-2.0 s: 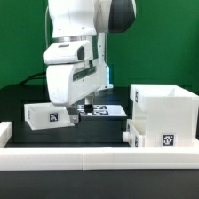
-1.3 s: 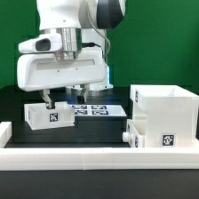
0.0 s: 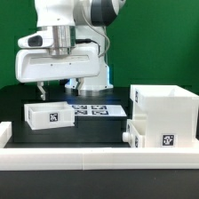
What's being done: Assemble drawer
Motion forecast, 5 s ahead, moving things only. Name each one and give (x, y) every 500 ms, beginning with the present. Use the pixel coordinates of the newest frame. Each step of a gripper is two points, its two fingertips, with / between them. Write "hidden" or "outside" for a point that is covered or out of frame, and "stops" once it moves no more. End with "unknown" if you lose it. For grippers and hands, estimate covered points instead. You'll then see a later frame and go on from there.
small white drawer with knob: (49, 115) (49, 115) (49, 115) (48, 116) (47, 115) (59, 113) (76, 110) (79, 112) (87, 111) (94, 111) (99, 114)
gripper: (48, 99)/(73, 96) (51, 113)/(75, 110) (51, 119)/(75, 115) (58, 118)/(67, 116) (61, 117)/(62, 116) (80, 114)/(82, 113) (92, 110)/(94, 110) (90, 111)/(91, 111) (89, 111)/(90, 110) (89, 111)/(89, 111) (90, 112)/(90, 112)

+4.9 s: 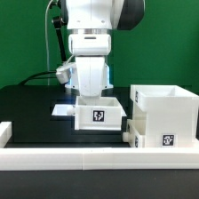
small white drawer with knob: (98, 113) (103, 116) (111, 117) (114, 117) (115, 118) (117, 118) (119, 118) (121, 118) (123, 118) (125, 118) (126, 118)
gripper: (90, 112)/(90, 112) (96, 114)/(96, 114) (101, 115)/(101, 115) (104, 114)/(103, 113) (104, 115)/(104, 114) (108, 115)/(108, 114) (108, 115)/(108, 115) (110, 115)/(110, 115) (117, 116)/(117, 115) (116, 116)/(115, 115) (117, 108)/(114, 102)

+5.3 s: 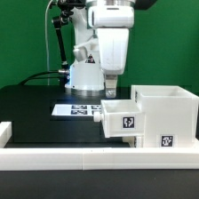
small white drawer with knob: (126, 118) (126, 118) (126, 118) (126, 118) (126, 118) (128, 118) (135, 118) (136, 118) (140, 118) (144, 118) (147, 118)
gripper: (109, 95)/(106, 90) (86, 102)/(85, 96) (72, 118)/(71, 109) (86, 124)/(84, 115) (95, 124)/(95, 114) (101, 124)/(98, 114) (109, 124)/(107, 114) (109, 125)/(107, 115) (112, 124)/(108, 114) (124, 125)/(117, 115) (126, 125)/(119, 115)

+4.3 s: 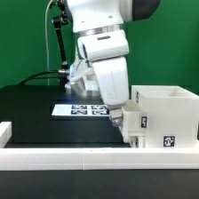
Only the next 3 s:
small white drawer with knob: (143, 118) (145, 118) (148, 118) (151, 118) (152, 118) (157, 118) (160, 118)
gripper: (117, 124)/(112, 115) (127, 125)/(119, 115) (126, 125)/(118, 115) (127, 125)/(118, 116) (129, 125)/(121, 116) (130, 126)/(122, 116) (133, 126)/(126, 116)

